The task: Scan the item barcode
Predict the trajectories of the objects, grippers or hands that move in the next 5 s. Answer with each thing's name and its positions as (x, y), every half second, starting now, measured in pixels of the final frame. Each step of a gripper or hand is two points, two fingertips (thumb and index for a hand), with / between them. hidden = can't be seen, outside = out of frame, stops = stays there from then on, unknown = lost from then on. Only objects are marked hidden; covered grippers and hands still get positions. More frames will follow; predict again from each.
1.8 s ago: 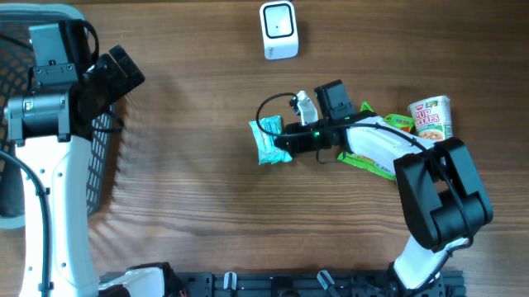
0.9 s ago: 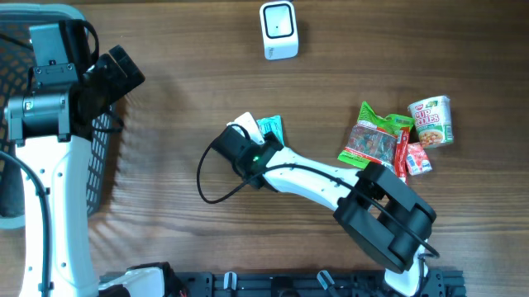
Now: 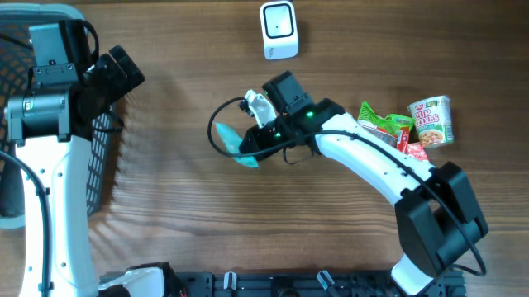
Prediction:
teal wipes packet: (237, 145) (235, 161) (236, 160) (239, 160) (237, 161) (233, 164) (238, 172) (239, 173) (239, 169) (254, 145) (286, 102)
right gripper: (242, 152)/(241, 147) (245, 159)/(242, 153) (246, 158)/(242, 152) (251, 159)/(248, 153) (241, 173)/(239, 165) (221, 162)/(219, 155) (246, 161)/(243, 155) (254, 165)/(247, 156) (247, 174)/(246, 168) (267, 150)/(266, 144) (305, 107)/(303, 101)

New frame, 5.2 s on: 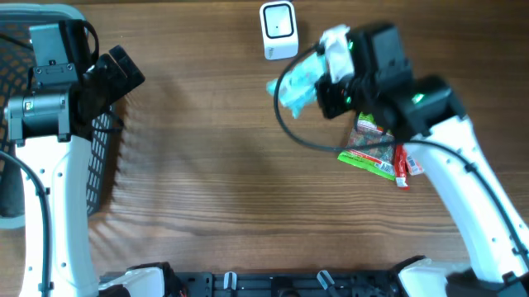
teal wipes packet: (299, 84) hidden (285, 10) (290, 11) (315, 49) (346, 95) (364, 123) stops
right gripper: (320, 90)/(317, 84) (286, 18)/(289, 16) (282, 7)/(288, 8) (289, 7)/(297, 9) (317, 34)/(322, 28) (350, 67)/(352, 51) (369, 74)/(371, 49) (397, 70)/(401, 19) (410, 100)/(435, 56) (407, 146)/(465, 136) (374, 151)/(422, 148)

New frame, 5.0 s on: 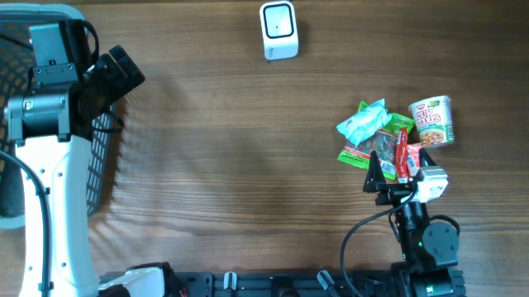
left gripper: (124, 74)/(93, 99) (124, 74)/(93, 99) (109, 113)/(65, 138) (102, 190)/(48, 209) (134, 191)/(87, 203) (168, 157)/(127, 168) (174, 150)/(135, 161) stops

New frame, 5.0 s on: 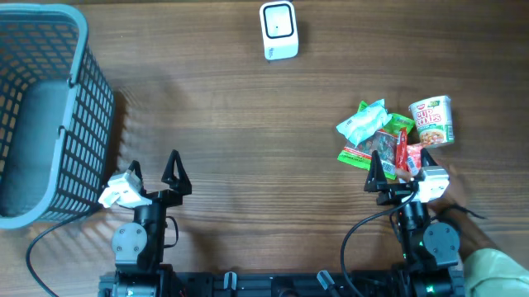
teal wipes packet: (364, 123) (361, 124) (353, 149) (361, 170) (237, 150) (17, 111) (22, 135) (27, 159) (29, 168) stops
green Haribo candy bag: (375, 142) (376, 139) (372, 153) (375, 176) (251, 163) (37, 125) (46, 125) (56, 124) stops
red stick sachet: (402, 158) (395, 157) (371, 147) (374, 168) (248, 137) (21, 80) (41, 123) (61, 166) (69, 183) stops
small pink and red packet: (417, 158) (409, 159) (384, 148) (387, 159) (254, 122) (14, 59) (16, 121) (18, 182) (19, 207) stops
Cup Noodles cup: (431, 121) (431, 121) (429, 122) (427, 122) (426, 122) (425, 122) (314, 91) (203, 60) (26, 138) hidden hidden
hand on the right: (398, 171)/(416, 163) (397, 163)/(407, 144) (368, 155)/(380, 131) (368, 178)/(379, 156) (243, 150)/(248, 123) (17, 96)/(17, 56) (78, 92)/(88, 46) (139, 88)/(160, 37) (270, 158)/(290, 108) outside outside

